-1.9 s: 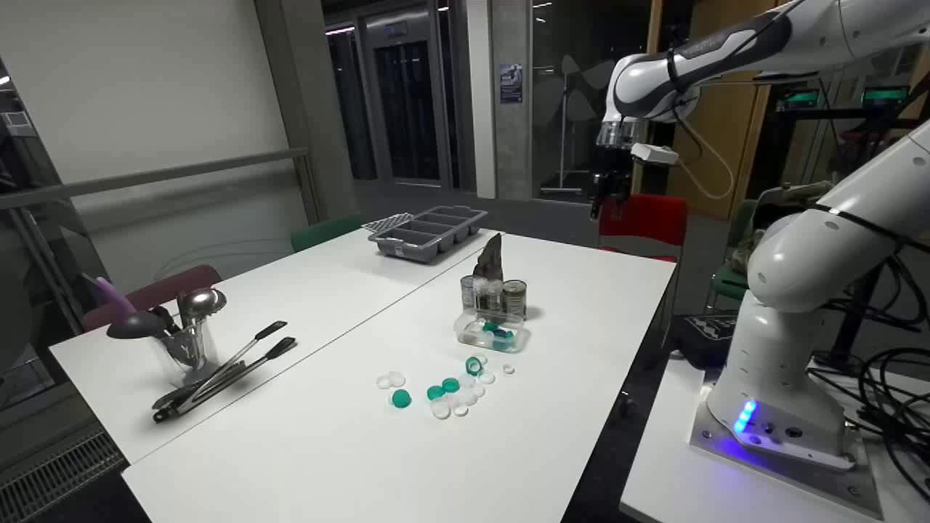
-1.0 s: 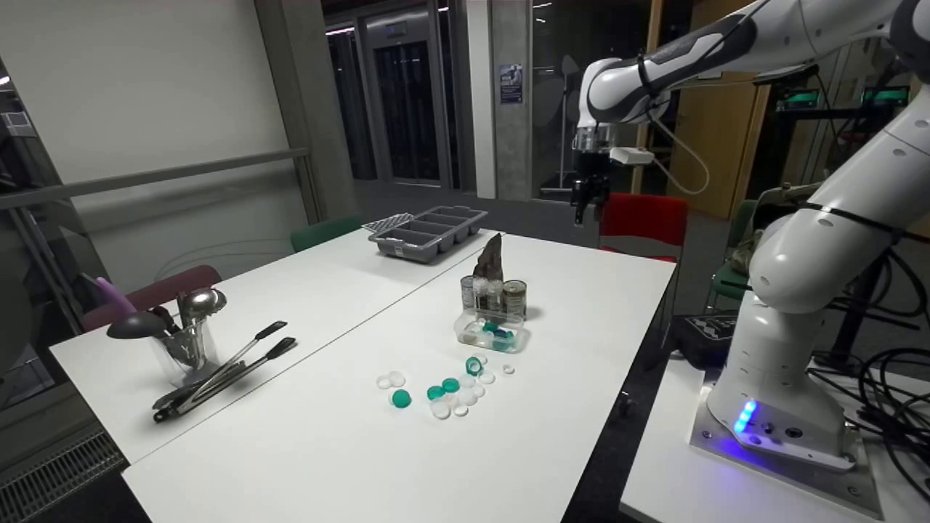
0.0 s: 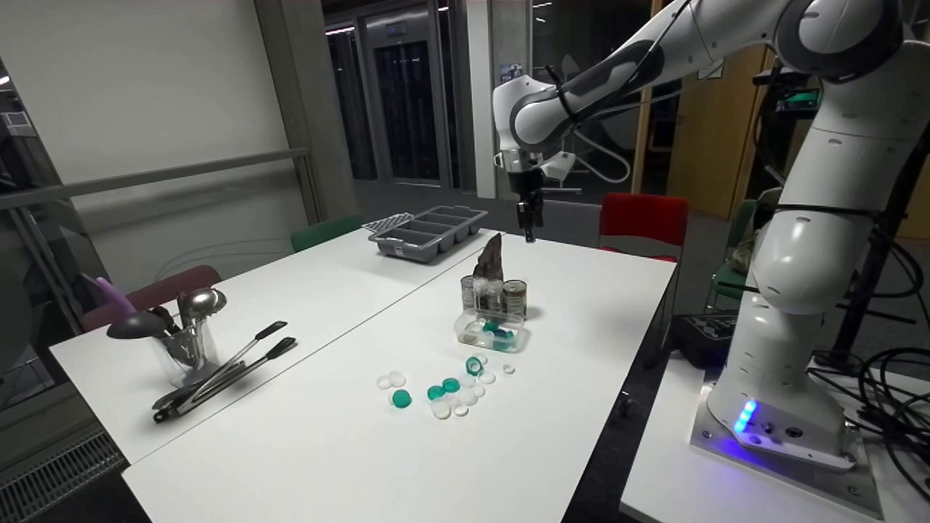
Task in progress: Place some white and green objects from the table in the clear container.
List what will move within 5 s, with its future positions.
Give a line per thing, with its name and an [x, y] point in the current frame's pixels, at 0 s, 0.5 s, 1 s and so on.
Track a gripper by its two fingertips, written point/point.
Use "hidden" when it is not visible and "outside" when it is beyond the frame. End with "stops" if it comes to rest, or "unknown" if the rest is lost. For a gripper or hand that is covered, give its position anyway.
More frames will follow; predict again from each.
gripper: [539, 226]/[531, 242] [539, 226]/[534, 243] [503, 254]/[508, 275] [467, 277]/[483, 296] [460, 277]/[478, 295] [453, 302]/[474, 318] [445, 335]/[467, 349] [448, 338]/[468, 353] [456, 345]/[475, 360] [461, 350]/[476, 362] [466, 357]/[469, 360]

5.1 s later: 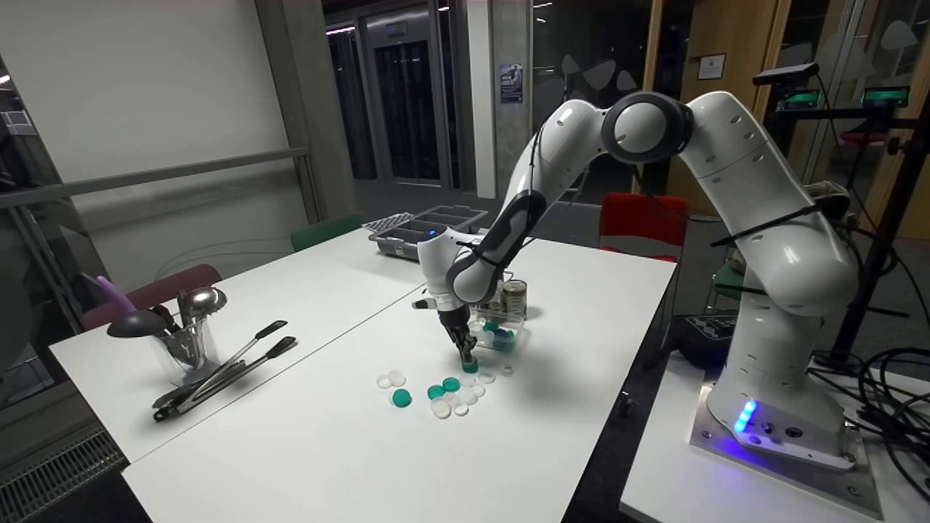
green cap: [469, 363] [464, 359] [481, 347] [500, 334] [515, 323] [513, 316] [506, 331] stops
gripper: [466, 358]/[468, 359] [462, 353]/[463, 353] [468, 335]/[468, 335] [500, 323]/[500, 324] [520, 316]/[520, 317] [518, 309]/[518, 310] [519, 305]/[513, 311] [513, 304]/[502, 323] [482, 307]/[480, 332] [457, 309]/[467, 333] [433, 313]/[447, 335]

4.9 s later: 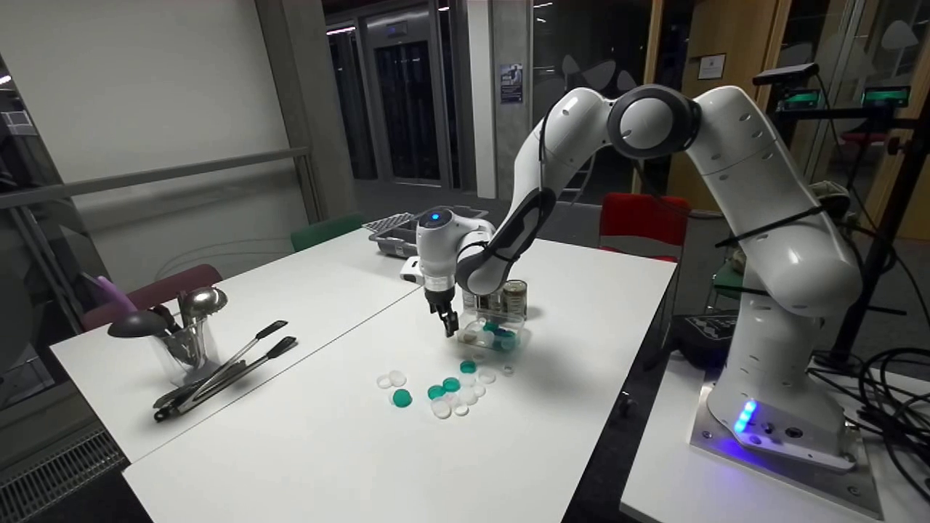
gripper: [434, 312]/[449, 334] [432, 329]/[448, 347] [451, 327]/[460, 345] [473, 320]/[483, 340] [468, 307]/[488, 327] [441, 311]/[463, 331] [445, 327]/[466, 344] [446, 328]/[466, 345] [448, 332]/[469, 348] [449, 333]/[470, 349] [445, 339]/[466, 354]

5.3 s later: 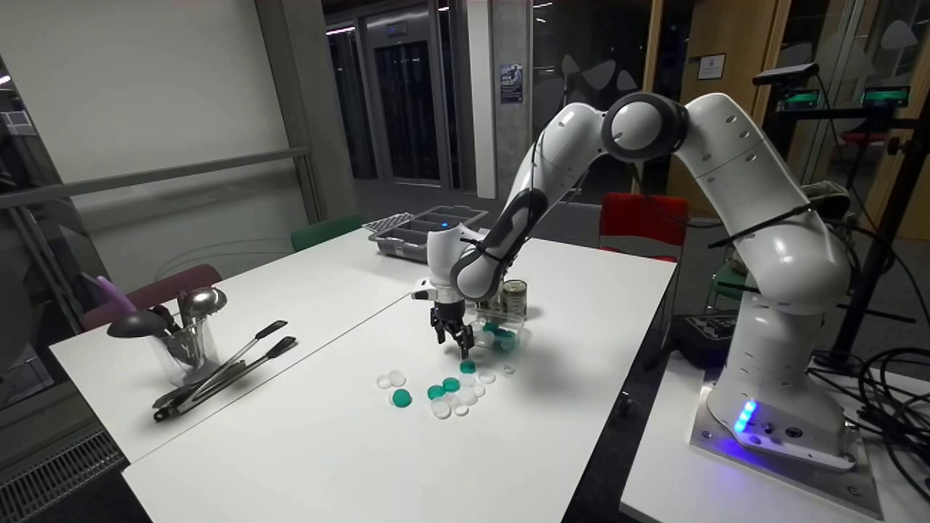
green cap: [468, 366] [468, 366] [462, 366] [463, 358] [463, 350] [468, 340] [480, 330] [489, 331] [498, 333] stops
gripper: [443, 342]/[463, 358] [443, 352]/[464, 367] [445, 357]/[459, 367] [450, 361]/[452, 362] [453, 354]/[454, 354] [464, 337]/[464, 338] [479, 324]/[479, 324] [492, 316]/[492, 316] [493, 309]/[496, 322] [482, 307]/[494, 330] [465, 311]/[484, 333]

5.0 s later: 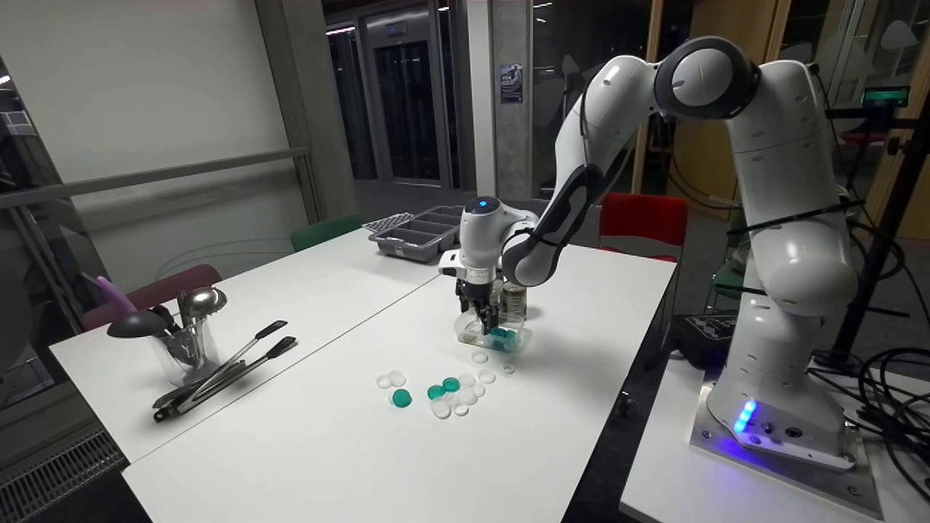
gripper: [465, 311]/[484, 333] [457, 320]/[485, 334] [440, 326]/[470, 338] [438, 329]/[469, 341] [448, 336]/[479, 345] [449, 335]/[480, 345] [447, 338]/[477, 348] [446, 343]/[475, 353] [447, 347]/[473, 356] [454, 352]/[463, 355] [458, 354]/[459, 354]

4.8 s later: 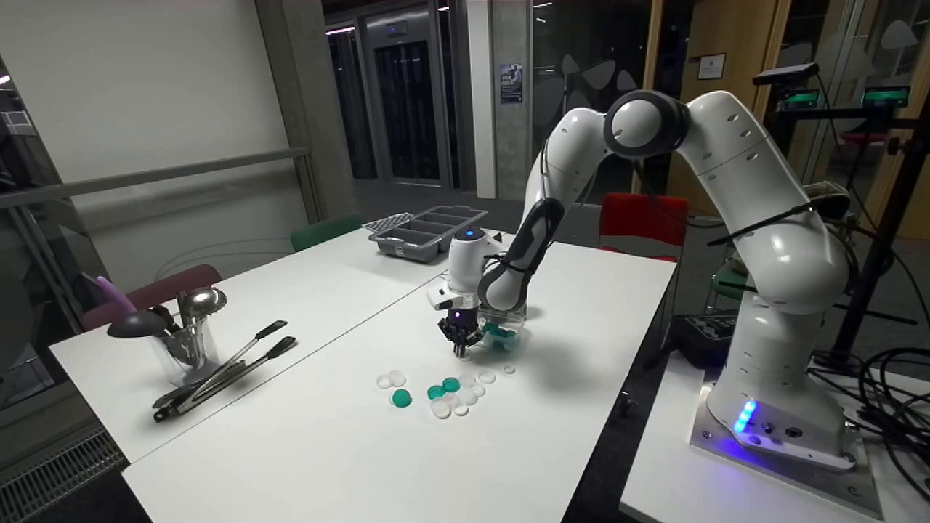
white cap: [464, 354] [462, 349] [465, 334] [481, 323] [499, 326] [509, 337] stops
gripper: [458, 354]/[459, 354] [457, 349]/[457, 349] [459, 332]/[460, 332] [477, 317]/[478, 318] [488, 311]/[497, 317] [483, 307]/[506, 322] [462, 324]/[493, 337] [446, 334]/[472, 353] [454, 334]/[475, 355] [467, 345]/[488, 364] [469, 341]/[490, 360]

